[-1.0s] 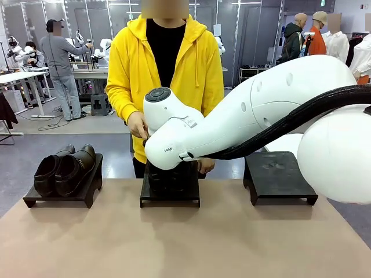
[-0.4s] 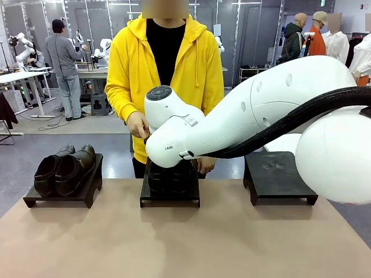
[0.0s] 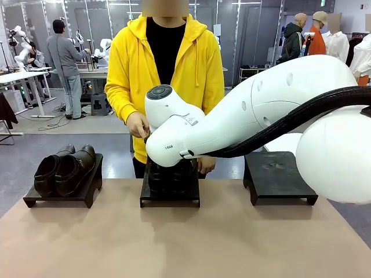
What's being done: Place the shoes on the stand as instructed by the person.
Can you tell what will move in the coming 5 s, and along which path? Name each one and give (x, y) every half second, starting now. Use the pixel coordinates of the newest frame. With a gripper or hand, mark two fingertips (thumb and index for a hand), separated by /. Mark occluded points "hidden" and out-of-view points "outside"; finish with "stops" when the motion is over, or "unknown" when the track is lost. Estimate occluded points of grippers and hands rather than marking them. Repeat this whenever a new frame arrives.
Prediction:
hand on the left: (147, 129)/(145, 139) (146, 131)/(144, 140) (142, 144)/(139, 150) (136, 159)/(133, 163) (142, 170)/(138, 173) (141, 172)/(137, 175) stops
robot's right gripper: (181, 167)/(160, 166) (183, 166)/(159, 166) (183, 166)/(159, 166) (183, 166)/(159, 165) (197, 151)/(170, 148) (230, 157)/(205, 142) (273, 179)/(256, 154) (288, 194)/(272, 166) (287, 194)/(271, 166) (325, 187)/(317, 154) outside

